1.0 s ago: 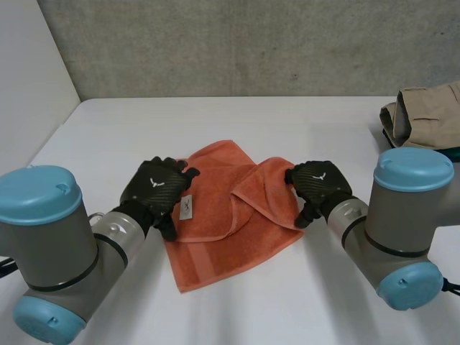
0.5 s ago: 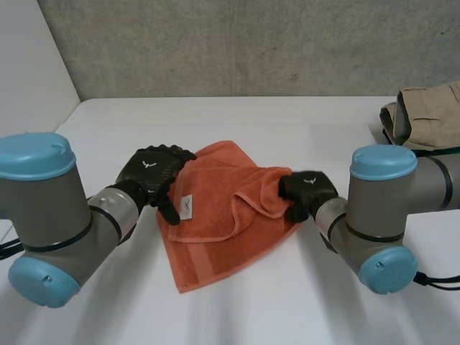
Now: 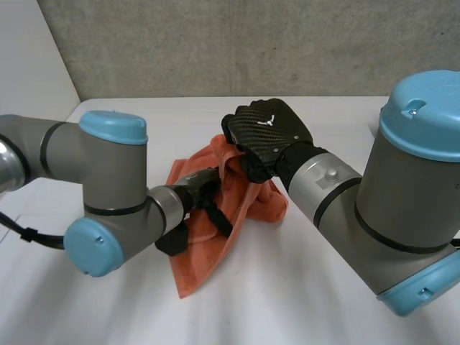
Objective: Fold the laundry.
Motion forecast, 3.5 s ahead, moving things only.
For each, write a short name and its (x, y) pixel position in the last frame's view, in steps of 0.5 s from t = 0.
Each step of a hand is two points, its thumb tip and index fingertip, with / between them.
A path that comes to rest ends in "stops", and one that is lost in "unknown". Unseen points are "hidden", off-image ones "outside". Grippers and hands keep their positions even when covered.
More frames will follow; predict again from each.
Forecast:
orange towel: (219, 205) (185, 167) (171, 171) (181, 151) (219, 172) (239, 205) (244, 204) (244, 203)
left black-gloved robot hand: (229, 232)/(229, 176) (155, 65)/(162, 49) (155, 78)/(162, 63) (172, 26)/(183, 13) (142, 117)/(151, 103) (162, 191)/(171, 172) (138, 207)/(156, 157) (123, 235)/(143, 196)
right black-gloved robot hand: (244, 164)/(230, 142) (316, 79)/(306, 65) (248, 271)/(240, 210) (181, 245)/(193, 198) (278, 167)/(271, 139) (321, 181)/(303, 156) (342, 208)/(324, 157) (332, 241)/(321, 196)

